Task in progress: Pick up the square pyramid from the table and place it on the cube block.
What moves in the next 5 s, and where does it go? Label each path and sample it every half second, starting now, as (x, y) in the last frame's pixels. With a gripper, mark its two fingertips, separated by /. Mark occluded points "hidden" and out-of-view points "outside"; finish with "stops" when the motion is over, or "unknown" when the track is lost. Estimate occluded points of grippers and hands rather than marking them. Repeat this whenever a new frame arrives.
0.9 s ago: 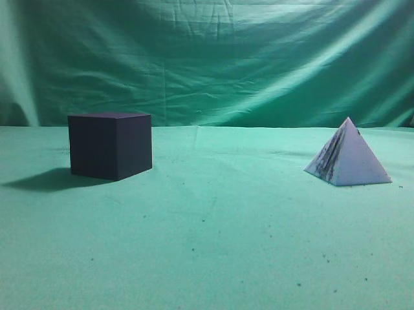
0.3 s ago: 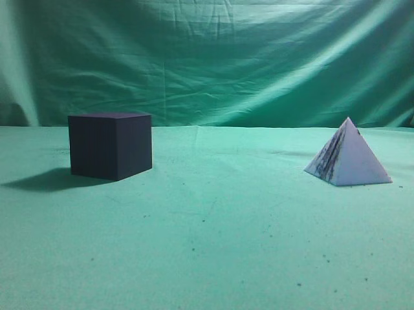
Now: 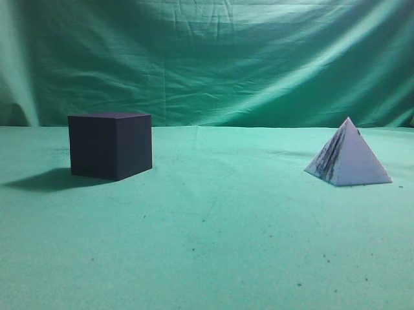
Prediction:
white marbled square pyramid: (348, 158) (348, 158) (348, 158) (348, 158) (348, 158) (348, 158) (346, 158) (332, 141) (299, 52) (160, 2) (124, 55)
black robot gripper: outside outside outside outside (329, 97)/(405, 102) (307, 161)/(384, 153) (306, 181)/(375, 170) (304, 160)/(356, 151) (275, 67)/(321, 58) outside (92, 81)/(140, 77)

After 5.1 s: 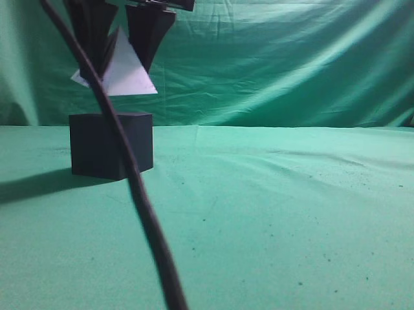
white marbled square pyramid: (116, 69) (113, 85) (116, 92) stops
black robot gripper: (92, 81)/(140, 77) (90, 98)/(136, 91) (89, 104)/(140, 96) (82, 103)/(147, 93) outside outside outside outside outside outside outside

